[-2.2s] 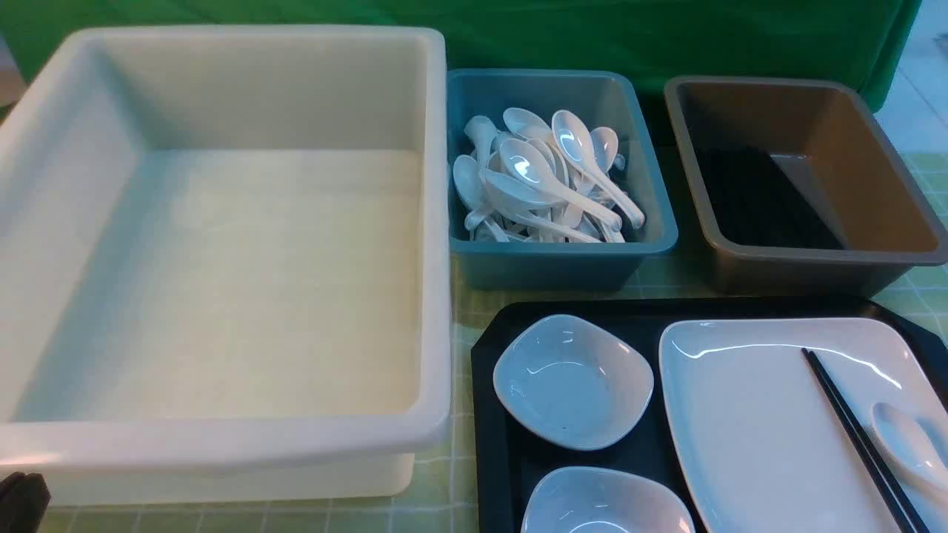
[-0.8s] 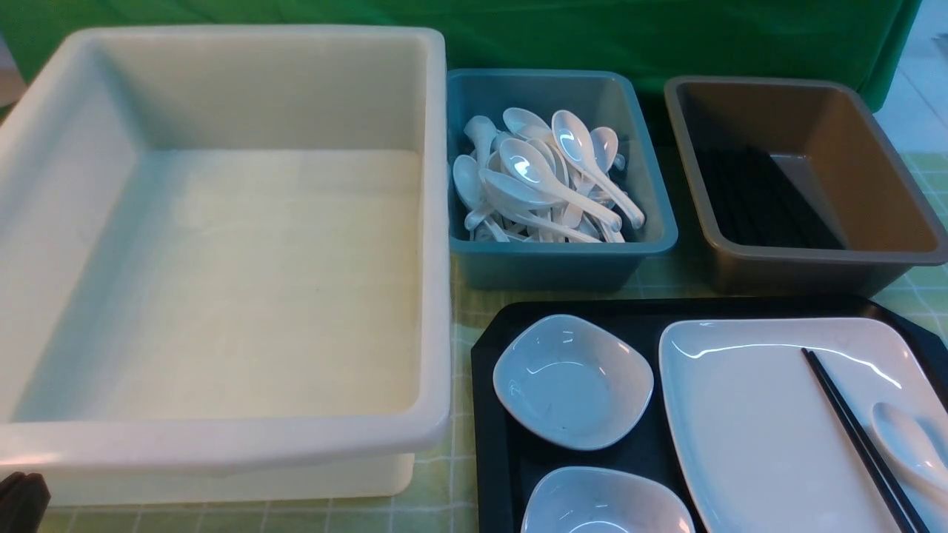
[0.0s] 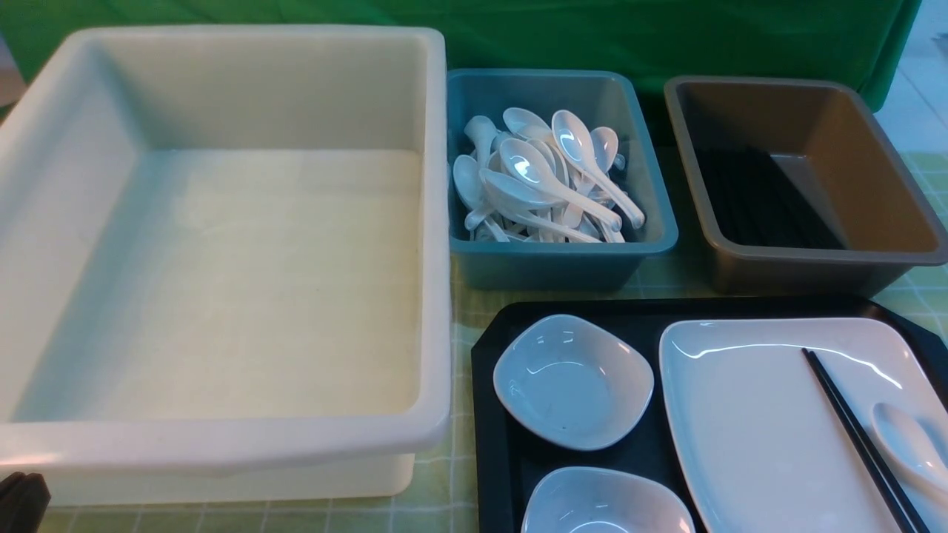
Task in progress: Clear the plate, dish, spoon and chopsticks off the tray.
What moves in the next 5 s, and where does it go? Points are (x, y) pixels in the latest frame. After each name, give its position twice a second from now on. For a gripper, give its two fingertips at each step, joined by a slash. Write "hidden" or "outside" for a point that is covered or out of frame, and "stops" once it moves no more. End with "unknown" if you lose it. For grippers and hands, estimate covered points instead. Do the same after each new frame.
black chopsticks: (865, 444) (865, 444) (866, 444) (867, 438) (869, 349) (825, 254) (767, 204) stops
white soup spoon: (914, 450) (914, 450) (915, 449) (917, 448) (917, 452) (917, 452) (917, 452) (917, 452) (919, 450) (930, 444) (932, 438)
robot's right gripper: outside outside outside outside (943, 489)/outside (828, 157)/(841, 154) (800, 197)/(836, 192) outside (943, 507)/outside (941, 513)/outside (947, 496)/outside

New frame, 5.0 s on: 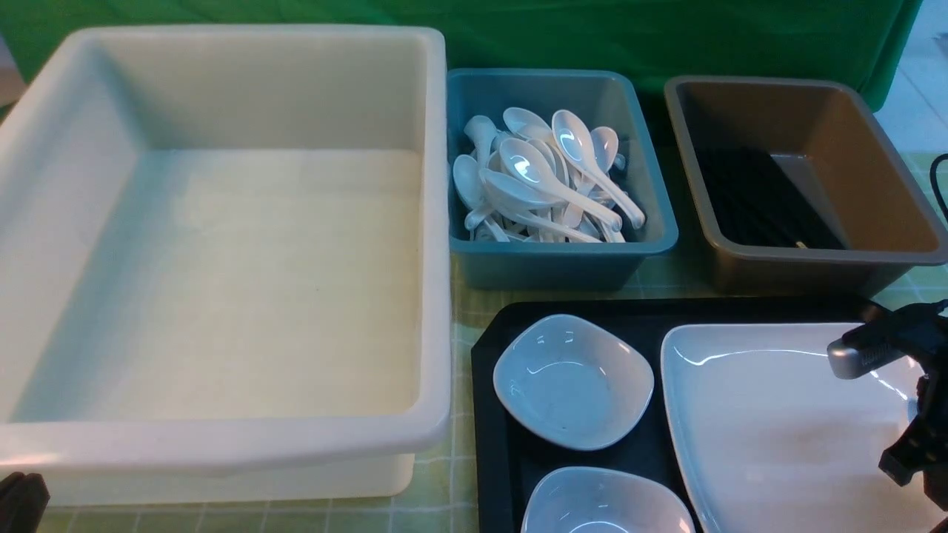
white soup spoon: (932, 438) (918, 363) (717, 228) (591, 159) (588, 170) stops
robot's left gripper: (68, 496)/(70, 496) (68, 496)/(70, 496) (68, 496)/(70, 496) (68, 496)/(70, 496) (68, 496)/(70, 496) (68, 496)/(70, 496) (68, 496)/(70, 496) (67, 496)/(70, 496) (61, 494)/(64, 494) outside outside
robot's right gripper: (947, 496)/outside (916, 390)/(919, 389) (635, 128)/(638, 127) (587, 163)/(615, 150) (800, 28)/(801, 28) outside outside outside outside outside outside

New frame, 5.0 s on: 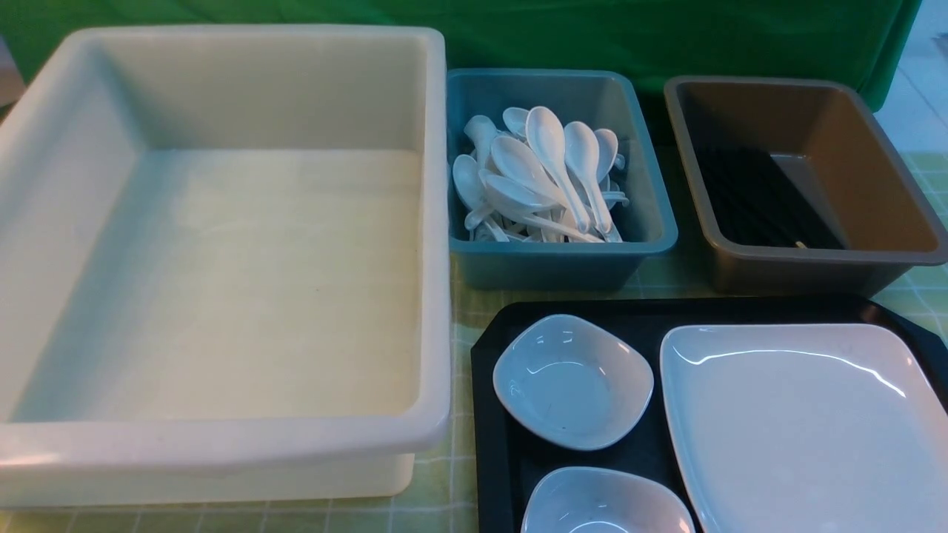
small white dish: (607, 526) (607, 526) (607, 526) (608, 526) (610, 526) (612, 526) (634, 523) (658, 241) (234, 169) (279, 288) (307, 315)
robot's left gripper: outside (295, 280)/(297, 279) (652, 429)/(657, 433) (710, 470)/(730, 526) (738, 463)/(747, 530) (729, 505)/outside (736, 484)/(738, 491) (645, 136)/(649, 139) (199, 161)/(202, 160) (292, 279)/(294, 279) (291, 294)/(307, 293)

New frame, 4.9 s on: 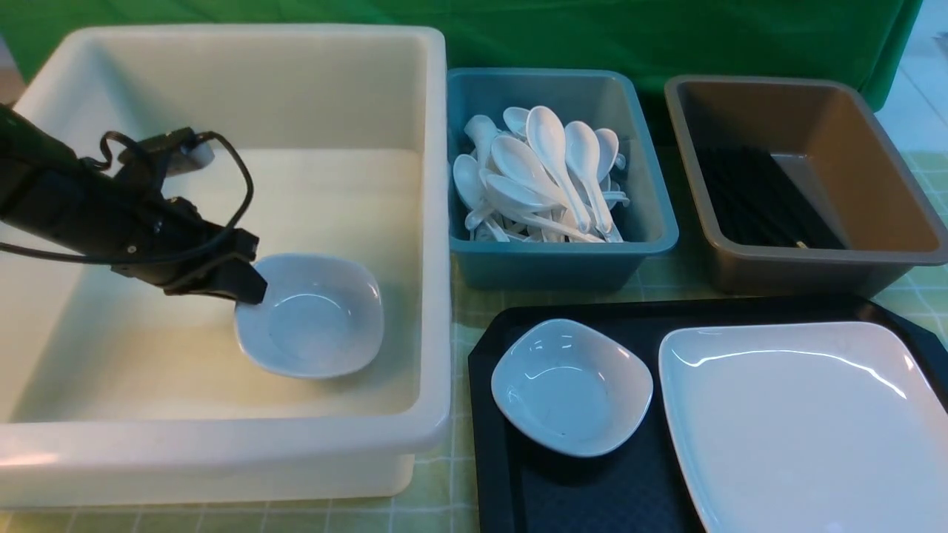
robot's left gripper: (299, 299)/(304, 299) (242, 162)/(276, 157) (610, 226)/(610, 227) (691, 331)/(691, 367) (698, 343)/(692, 383) (676, 404)/(673, 417) (710, 363)/(708, 372) (696, 339)/(684, 382) (687, 331)/(688, 333) (676, 347)/(676, 348) (670, 473)/(696, 519)

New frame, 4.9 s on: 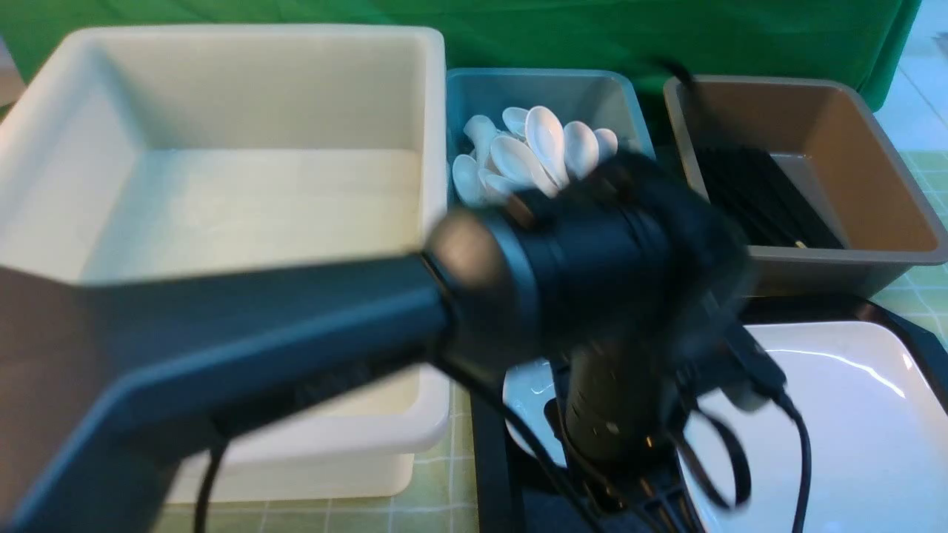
small white dish: (579, 404) (584, 404) hidden (463, 258) (255, 163) (284, 244) (297, 285) (297, 299) (298, 309) stops
robot's left gripper: (670, 486)/(692, 521) (680, 449)/(708, 508) (689, 453)/(693, 458) (632, 167)/(636, 169) (335, 236)/(337, 238) (379, 294)/(380, 296) (374, 294)/(385, 312) (336, 290)/(360, 330) (322, 271)/(342, 291) (501, 297)/(501, 297) (730, 422)/(764, 421)

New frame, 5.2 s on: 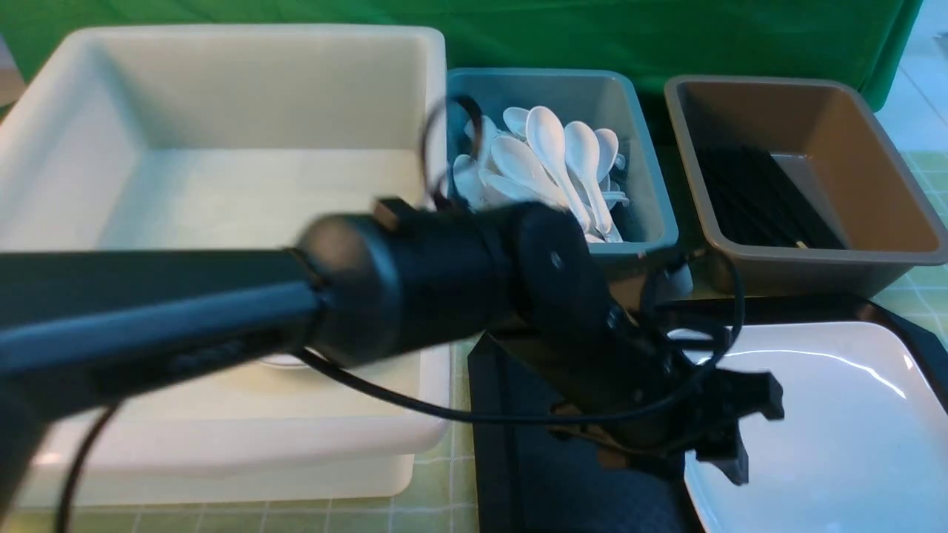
small white dish: (299, 315) (299, 315) (299, 315) (299, 315) (299, 315) (299, 315) (299, 315) (306, 328) (313, 340) stops
small white dish: (298, 309) (298, 309) (298, 309) (298, 309) (298, 309) (298, 309) (298, 309) (305, 322) (313, 334) stops
large white plate: (816, 447) (816, 447) (821, 447) (855, 352) (896, 234) (548, 140) (178, 121) (208, 145) (238, 168) (259, 194) (270, 216)
robot's left gripper: (760, 473)/(816, 469) (737, 506)/(787, 499) (773, 491)/(818, 479) (809, 465)/(813, 464) (781, 161)/(787, 160) (85, 34)/(88, 32) (100, 122)/(102, 120) (150, 144)/(152, 143) (172, 157)/(173, 157) (157, 187)/(190, 180) (113, 87)/(114, 87)

